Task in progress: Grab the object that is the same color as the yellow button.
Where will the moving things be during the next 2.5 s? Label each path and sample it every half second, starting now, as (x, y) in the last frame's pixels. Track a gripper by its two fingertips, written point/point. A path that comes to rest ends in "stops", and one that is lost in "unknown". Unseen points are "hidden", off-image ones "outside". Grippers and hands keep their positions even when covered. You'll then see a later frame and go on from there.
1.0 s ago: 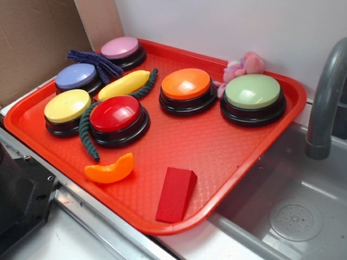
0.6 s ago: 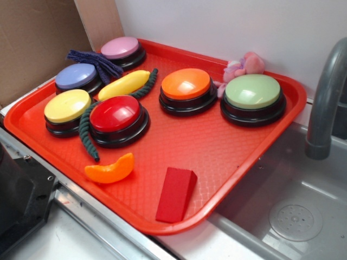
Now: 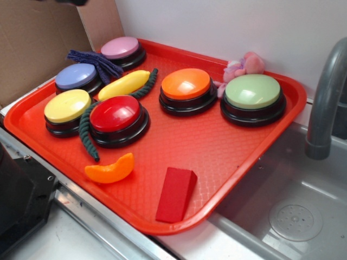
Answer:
robot's right gripper: outside/(77, 1) (94, 26)/(122, 32) (118, 56)/(142, 65) (121, 76)/(142, 86) (127, 85)/(140, 91) (122, 80)/(136, 86)

